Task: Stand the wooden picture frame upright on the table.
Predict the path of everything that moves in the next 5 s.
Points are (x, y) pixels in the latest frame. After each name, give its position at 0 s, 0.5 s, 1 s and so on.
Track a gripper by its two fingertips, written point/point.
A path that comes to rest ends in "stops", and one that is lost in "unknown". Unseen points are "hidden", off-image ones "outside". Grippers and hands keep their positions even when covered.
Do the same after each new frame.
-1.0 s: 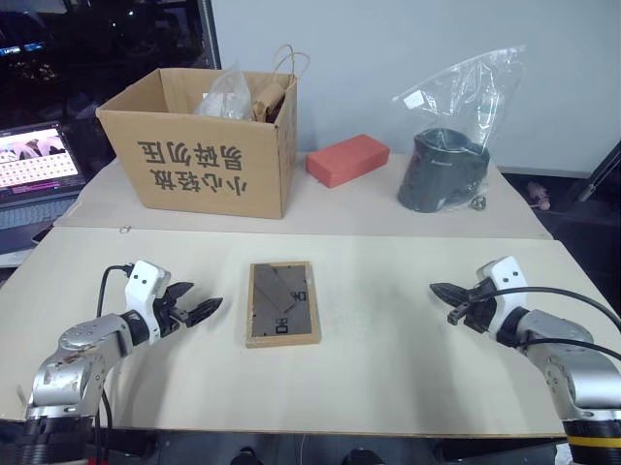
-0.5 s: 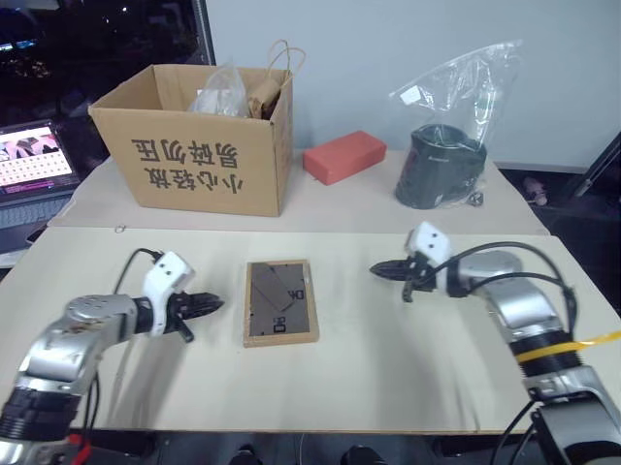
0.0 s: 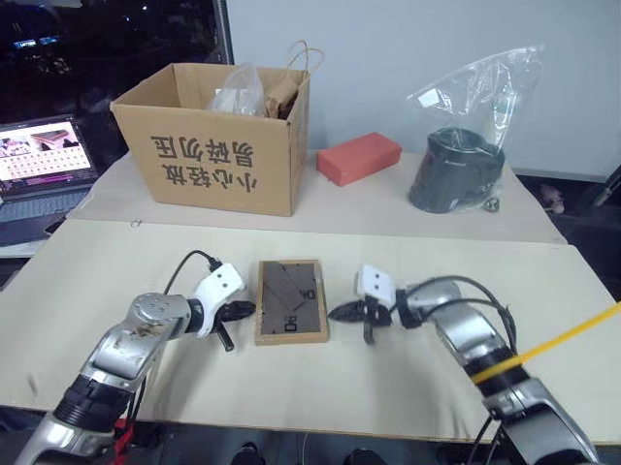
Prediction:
wooden picture frame: (291, 301) (305, 314) (305, 319) (305, 319) (314, 319) (310, 320) (306, 307) (320, 314) (315, 303) (316, 299) (319, 299)
left gripper: (253, 305)/(256, 309) (266, 325)/(269, 330) (258, 265)/(254, 269) (276, 329)/(272, 332) (310, 325)/(305, 329) (307, 333)/(302, 338) (303, 324)/(298, 329) (315, 335)/(309, 337) (310, 320)/(304, 324) (309, 314)/(303, 318) (313, 315)/(307, 319)
right gripper: (328, 314)/(330, 317) (339, 330)/(340, 336) (378, 312)/(380, 315) (358, 321)/(360, 323) (347, 320)/(349, 323) (347, 323)/(348, 325) (350, 258)/(343, 283) (336, 269)/(327, 301) (344, 275)/(341, 317) (360, 265)/(350, 301) (346, 273)/(333, 299)

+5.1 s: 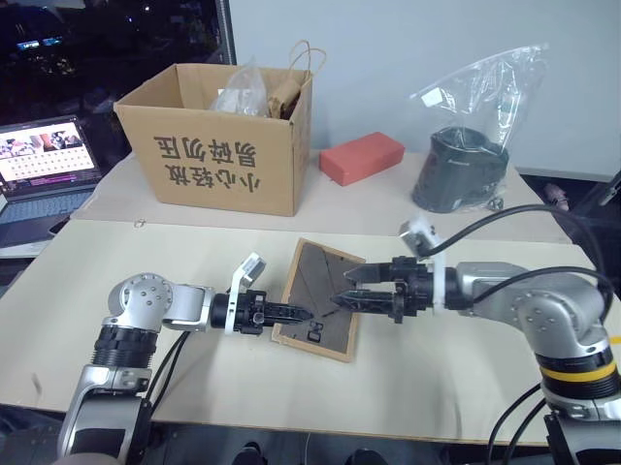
wooden picture frame: (320, 299) (317, 298) (316, 297) (312, 299) (308, 299) (306, 299) (309, 297) (322, 269) (371, 201) (359, 238) (363, 248)
left gripper: (313, 315)/(308, 319) (311, 314)/(306, 318) (310, 313)/(305, 317) (306, 315)/(300, 318) (302, 314)/(296, 318) (299, 314)/(293, 318) (292, 312)/(286, 317) (257, 291)/(256, 301) (225, 267)/(241, 297) (225, 253)/(242, 284) (232, 250)/(249, 280)
right gripper: (343, 274)/(330, 298) (325, 289)/(307, 326) (325, 293)/(310, 330) (330, 289)/(324, 304) (336, 291)/(338, 279) (342, 289)/(348, 260) (342, 273)/(341, 262) (348, 269)/(347, 257) (364, 245)/(359, 247) (354, 275)/(350, 276) (355, 294)/(349, 297)

